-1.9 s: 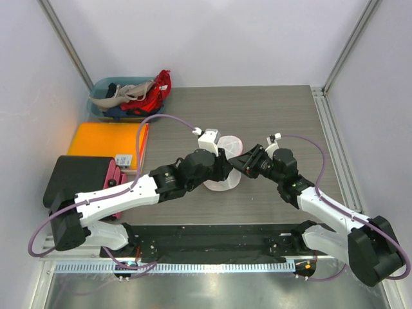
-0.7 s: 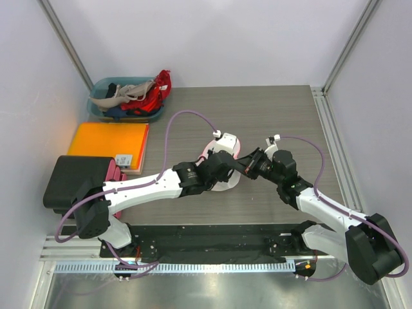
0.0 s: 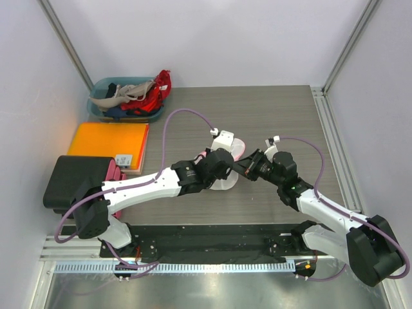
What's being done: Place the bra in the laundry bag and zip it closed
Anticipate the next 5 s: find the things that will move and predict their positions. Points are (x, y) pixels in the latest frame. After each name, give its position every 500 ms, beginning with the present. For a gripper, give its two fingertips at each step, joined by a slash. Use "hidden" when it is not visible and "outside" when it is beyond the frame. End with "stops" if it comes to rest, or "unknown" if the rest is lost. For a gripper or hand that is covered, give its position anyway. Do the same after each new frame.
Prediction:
white mesh laundry bag with pink zipper: (223, 164) (222, 165) (218, 166) (212, 162) (213, 162) (214, 162) (214, 162) (214, 162) (212, 161) stops
robot's left gripper: (222, 163)/(222, 163) (217, 164)/(217, 164) (205, 167)/(205, 167) (189, 169)/(189, 169) (192, 169)/(195, 170) (196, 170)/(203, 173) (194, 167)/(200, 170) (196, 168)/(196, 168) (205, 166)/(205, 166) (217, 173)/(217, 173) (218, 183)/(222, 186)
robot's right gripper: (230, 165)/(230, 165) (230, 166)/(230, 166) (228, 169)/(228, 169) (226, 161)/(226, 161) (225, 157)/(225, 157) (222, 158)/(223, 158) (222, 158)/(222, 158) (222, 159)/(222, 159) (219, 142)/(222, 143) (227, 161)/(242, 166) (221, 168)/(233, 172)

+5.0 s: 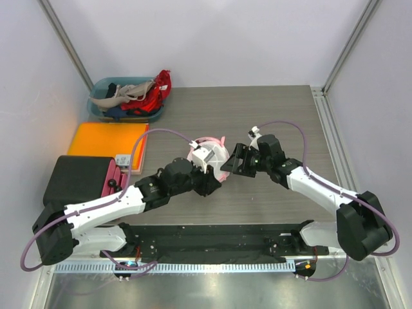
white mesh laundry bag with pink zipper: (209, 160) (209, 159) (210, 158) (214, 158) (216, 160) (216, 162) (215, 165) stops
robot's left gripper: (218, 182)/(221, 184) (220, 178)/(223, 179) (220, 169)/(226, 172) (221, 164)/(222, 165) (221, 166)/(222, 166) (202, 175)/(202, 175) (219, 175)/(220, 175) (229, 174)/(229, 175) (218, 172)/(219, 173) (204, 174)/(204, 174) (219, 170)/(219, 170)
robot's right gripper: (221, 168)/(233, 172) (222, 166)/(224, 167) (221, 163)/(222, 164) (222, 161)/(222, 162) (225, 160)/(225, 161) (227, 149)/(227, 150) (227, 153)/(238, 158) (226, 167)/(235, 172) (229, 165)/(230, 165) (228, 155)/(228, 155) (227, 158)/(237, 161)

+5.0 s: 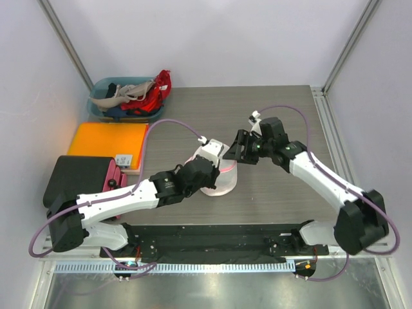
white mesh laundry bag with pink zipper: (215, 168) (223, 171) (223, 172) (222, 166) (224, 166) (223, 170) (221, 169) (219, 152) (224, 142) stops
robot's left gripper: (218, 171)/(219, 171) (220, 169)/(220, 170) (224, 173)/(224, 173) (215, 176)/(216, 177) (218, 167)/(226, 173) (224, 168)/(226, 169) (218, 169)/(219, 169) (207, 181)/(207, 181) (210, 164)/(219, 170) (201, 154)/(212, 158) (184, 155)/(197, 157)
robot's right gripper: (224, 157)/(234, 160) (226, 168)/(237, 172) (226, 166)/(231, 169) (228, 153)/(228, 153) (224, 156)/(225, 156) (224, 158)/(224, 158) (219, 155)/(219, 156) (223, 134)/(226, 136) (232, 143)/(250, 147) (233, 150)/(246, 163) (224, 138)/(230, 153)

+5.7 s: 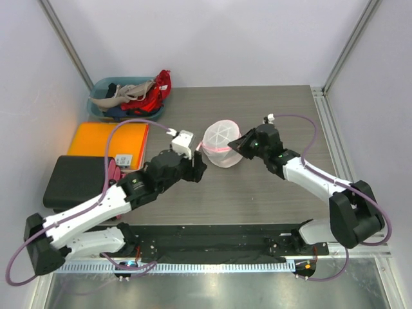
white mesh laundry bag with pink zipper: (222, 144) (226, 163) (225, 167) (225, 167) (226, 169) (224, 170) (217, 168) (220, 153) (221, 152) stops
robot's left gripper: (194, 160)/(206, 165) (223, 161)/(229, 165) (223, 163)/(228, 168) (219, 166)/(224, 169) (221, 172)/(223, 173) (218, 173)/(218, 173) (204, 179)/(204, 179) (198, 174)/(207, 179) (209, 160)/(215, 161) (208, 160)/(212, 162) (213, 161)/(213, 161)
robot's right gripper: (230, 145)/(231, 145) (229, 157)/(229, 157) (228, 159)/(228, 159) (228, 159)/(228, 159) (227, 160)/(227, 160) (228, 162)/(228, 162) (223, 151)/(223, 151) (222, 144)/(223, 144) (224, 148)/(224, 148) (224, 149)/(224, 149) (224, 150)/(237, 153)

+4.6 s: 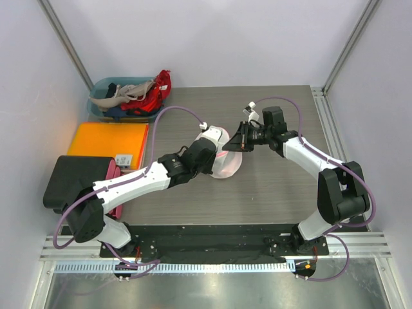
white mesh laundry bag with pink zipper: (220, 153) (223, 155) (223, 159) (222, 161) (221, 159) (222, 156) (222, 155) (220, 156) (219, 161) (224, 158) (228, 151)
robot's left gripper: (209, 160)/(211, 161) (215, 162)/(215, 162) (222, 162)/(222, 162) (225, 166)/(225, 166) (225, 167)/(225, 167) (212, 174)/(212, 174) (223, 158)/(230, 161) (226, 157)/(228, 158) (225, 160)/(225, 160) (208, 177)/(208, 177) (209, 168)/(219, 173)
robot's right gripper: (223, 149)/(224, 149) (228, 150)/(243, 154) (227, 159)/(237, 166) (225, 156)/(234, 162) (229, 157)/(229, 157) (231, 143)/(231, 143) (225, 146)/(225, 147) (224, 147)/(224, 147) (224, 148)/(224, 148) (229, 139)/(229, 139) (228, 138)/(228, 138)

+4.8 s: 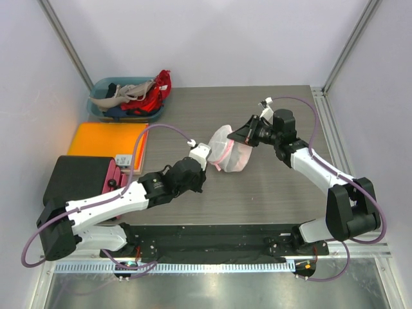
white mesh laundry bag with pink zipper: (230, 150) (226, 152) (222, 155) (221, 158) (219, 159) (220, 159) (221, 159) (219, 163) (217, 169) stops
robot's left gripper: (205, 177)/(206, 178) (219, 152)/(228, 154) (227, 155)/(230, 155) (227, 157)/(232, 158) (224, 155)/(229, 156) (218, 159)/(226, 161) (216, 169)/(218, 169) (213, 165)/(213, 165) (223, 168)/(227, 170) (225, 171)/(228, 172) (225, 174)/(229, 176)
robot's right gripper: (229, 137)/(229, 137) (227, 141)/(227, 142) (225, 144)/(225, 144) (224, 145)/(225, 145) (223, 146)/(223, 146) (222, 147)/(223, 147) (221, 149)/(222, 149) (221, 152)/(222, 152) (219, 158)/(220, 158) stops

